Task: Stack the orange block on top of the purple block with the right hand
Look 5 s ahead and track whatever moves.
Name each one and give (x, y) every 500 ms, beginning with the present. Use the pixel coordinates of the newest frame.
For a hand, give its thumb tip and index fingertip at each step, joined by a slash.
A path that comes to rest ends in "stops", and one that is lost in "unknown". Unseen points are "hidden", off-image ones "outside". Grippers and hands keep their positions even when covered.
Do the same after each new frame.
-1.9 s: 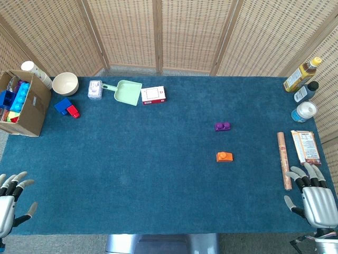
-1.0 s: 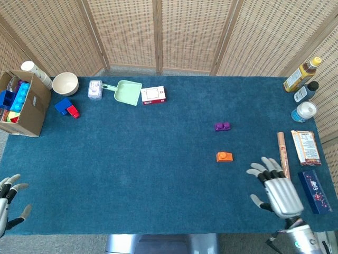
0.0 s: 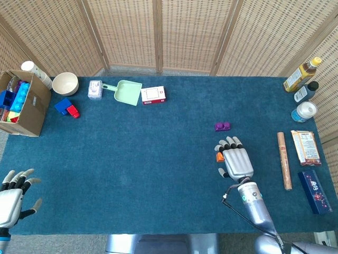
orange block: (224, 157) (224, 157) (224, 157) (224, 157) (224, 156) (217, 145) (216, 134) (218, 128) (221, 125) (223, 123) (224, 123)
right hand: (219, 169)/(215, 149) (220, 165)/(216, 148) (221, 164)/(218, 148) (222, 162)/(220, 151) (222, 161)/(221, 151) (216, 150)/(215, 140) (214, 139)/(212, 129) (216, 133)/(214, 123) (218, 130)/(216, 120) (220, 128)/(218, 118) (222, 128)/(219, 118)

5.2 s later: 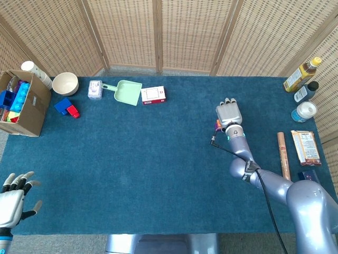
left hand: (41, 201)/(40, 183) (40, 202)/(40, 184) (40, 202)/(40, 184) (40, 202)/(39, 184) (40, 202)/(39, 185) (39, 202)/(39, 184) (39, 203)/(38, 185) (40, 206)/(39, 189) (41, 211)/(41, 194) (42, 202)/(42, 186) (41, 198)/(41, 183)
right hand: (222, 128)/(219, 118) (222, 128)/(220, 119) (223, 128)/(220, 119) (224, 129)/(222, 120) (225, 129)/(222, 120) (226, 128)/(223, 111) (233, 129)/(232, 114) (258, 153)/(258, 143) (288, 188)/(290, 181) (288, 198)/(289, 192) (288, 198)/(290, 192)

